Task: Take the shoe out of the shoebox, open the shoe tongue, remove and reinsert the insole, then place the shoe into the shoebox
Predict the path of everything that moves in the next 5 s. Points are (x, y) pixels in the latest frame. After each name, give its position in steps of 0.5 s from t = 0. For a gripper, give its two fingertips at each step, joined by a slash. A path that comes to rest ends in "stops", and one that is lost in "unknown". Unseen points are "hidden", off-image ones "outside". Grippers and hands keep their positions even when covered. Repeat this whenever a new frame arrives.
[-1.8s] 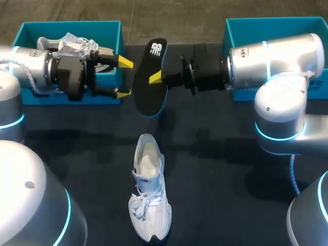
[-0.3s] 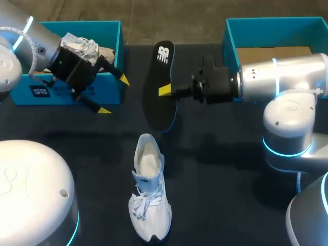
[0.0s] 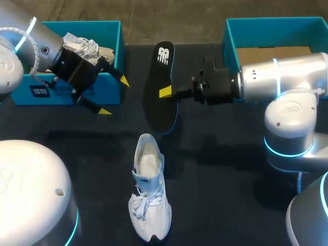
black insole: (160, 90) (158, 96) (156, 101) (153, 104) (149, 106) (145, 107) (146, 109) (147, 111) (148, 114) (148, 116) (147, 119)
robot's left gripper: (126, 87)/(110, 111) (125, 95)/(110, 119) (124, 110)/(111, 132) (124, 110)/(111, 132) (121, 122)/(110, 143) (122, 124)/(111, 145) (122, 131)/(115, 153) (122, 136)/(114, 158) (122, 136)/(114, 159) (122, 139)/(114, 161) (123, 141)/(115, 163)
robot's right gripper: (160, 95)/(160, 95) (159, 99)/(159, 100) (154, 109)/(155, 109) (153, 111)/(154, 111) (147, 117)/(147, 117) (144, 118)/(144, 118) (144, 121)/(144, 121) (146, 122)/(146, 122) (147, 125)/(148, 124) (146, 127)/(146, 127) (145, 130)/(146, 130)

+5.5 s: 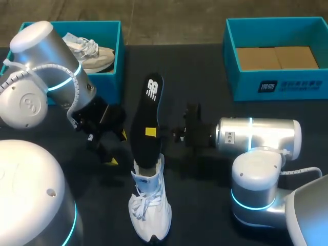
black insole: (147, 122) (147, 125) (147, 127) (147, 127) (148, 126) (148, 129) (147, 132) (146, 135) (146, 137) (147, 139) (146, 141)
robot's right gripper: (146, 132)/(146, 132) (145, 134)/(146, 134) (145, 137)/(146, 137) (144, 135)/(145, 135) (146, 136)/(146, 136) (147, 138)/(147, 138) (146, 141)/(146, 141) (145, 146)/(145, 146) (143, 148)/(144, 148) (146, 152)/(146, 152) (146, 152)/(146, 151)

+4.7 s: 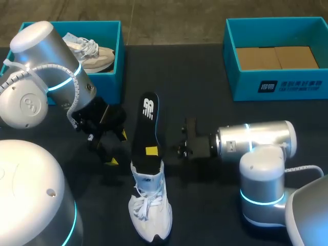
black insole: (147, 140) (146, 142) (145, 144) (144, 146) (143, 147) stops
robot's right gripper: (146, 152)/(146, 152) (146, 153)/(146, 153) (145, 155)/(145, 155) (145, 159)/(145, 159) (145, 162)/(145, 162) (144, 161)/(144, 161) (144, 160)/(144, 159) (142, 160)/(143, 158) (140, 159)/(141, 157) (137, 155)/(140, 153) (135, 151)/(137, 150)

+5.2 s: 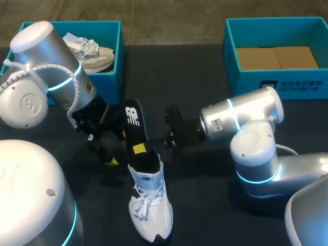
black insole: (141, 148) (142, 148) (143, 152) (144, 157) (145, 158) (145, 158) (145, 158) (145, 163) (146, 166) (146, 169) (147, 171)
robot's right gripper: (134, 151)/(136, 149) (134, 149)/(134, 148) (138, 156)/(138, 155) (139, 162)/(139, 162) (137, 162)/(139, 160) (135, 154)/(136, 152) (135, 149)/(135, 149) (136, 154)/(137, 154) (137, 165)/(137, 165) (135, 158)/(137, 156) (138, 151)/(139, 151)

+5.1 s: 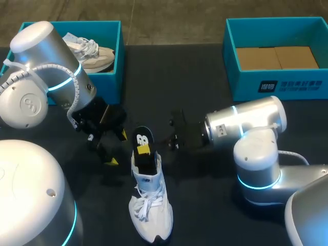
black insole: (147, 171) (148, 178) (148, 179) (148, 180) (148, 183) (149, 187) stops
robot's right gripper: (138, 151)/(138, 151) (139, 159)/(139, 159) (136, 160)/(138, 159) (138, 152)/(138, 152) (139, 159)/(139, 159) (137, 162)/(139, 161) (138, 154)/(139, 154) (139, 161)/(139, 161) (135, 160)/(139, 158) (134, 150)/(139, 148) (138, 145)/(144, 143)

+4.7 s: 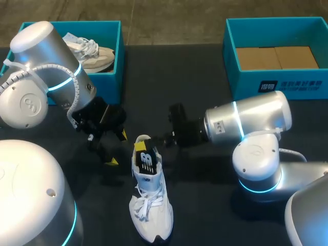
robot's left gripper: (123, 141)/(116, 163) (123, 141)/(116, 163) (123, 141)/(116, 163) (123, 141)/(116, 163) (123, 141)/(116, 163) (123, 141)/(116, 163) (110, 134)/(98, 154) (87, 120)/(73, 141) (74, 113)/(58, 133) (73, 109)/(55, 129) (68, 106)/(50, 125)
robot's right gripper: (135, 148)/(140, 146) (142, 143)/(149, 141) (152, 140)/(159, 139) (159, 144)/(163, 144) (153, 143)/(153, 143) (154, 147)/(154, 147) (152, 146)/(152, 146) (134, 144)/(134, 144) (125, 147)/(125, 147) (129, 148)/(129, 148) (132, 148)/(132, 148)

